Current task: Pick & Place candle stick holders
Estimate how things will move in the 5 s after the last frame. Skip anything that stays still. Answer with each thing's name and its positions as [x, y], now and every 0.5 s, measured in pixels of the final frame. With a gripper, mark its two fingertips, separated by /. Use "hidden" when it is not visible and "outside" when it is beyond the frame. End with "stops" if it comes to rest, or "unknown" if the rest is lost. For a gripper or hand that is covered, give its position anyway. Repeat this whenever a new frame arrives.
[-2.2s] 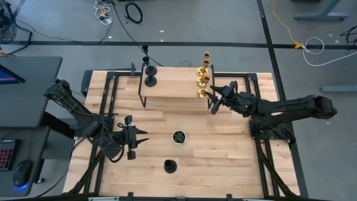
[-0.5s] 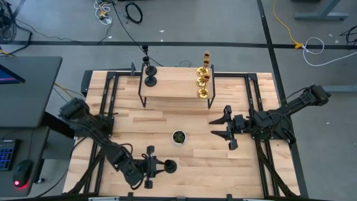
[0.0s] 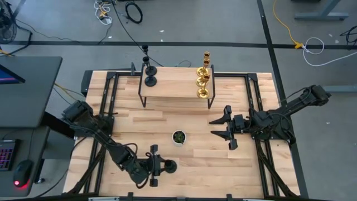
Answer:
black candlestick holder: [170, 166] [170, 166] [169, 166] [162, 153] [152, 130] [147, 110] [147, 96] [148, 87] stops
robot's left gripper: [170, 164]/[170, 168] [171, 164]/[171, 167] [171, 166]/[171, 166] [165, 154]/[165, 154] [150, 129]/[150, 129] [146, 106]/[146, 106] [147, 93]/[147, 93] [148, 81]/[148, 81] stops

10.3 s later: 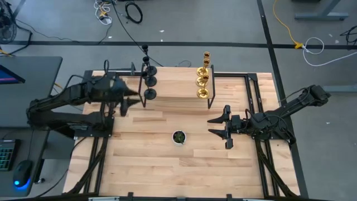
robot's left gripper: [140, 94]/[141, 100] [143, 114]/[143, 121] [143, 119]/[144, 126] [143, 119]/[144, 125] [143, 120]/[144, 126] [141, 117]/[142, 123] [137, 110]/[138, 116] [136, 106]/[137, 111] [133, 95]/[135, 99] [133, 95]/[135, 99] [138, 103]/[139, 110]
robot's right gripper: [207, 130]/[207, 122] [207, 126]/[207, 119] [208, 120]/[209, 114] [211, 120]/[213, 114] [211, 120]/[212, 114] [214, 120]/[215, 114] [218, 119]/[220, 113] [225, 109]/[227, 104] [227, 106]/[228, 101] stops

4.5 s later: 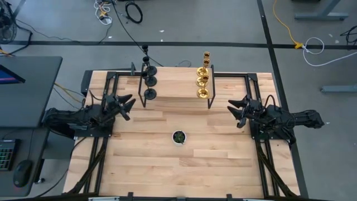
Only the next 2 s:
robot's left gripper: [133, 95]/[135, 99] [138, 103]/[139, 110] stops

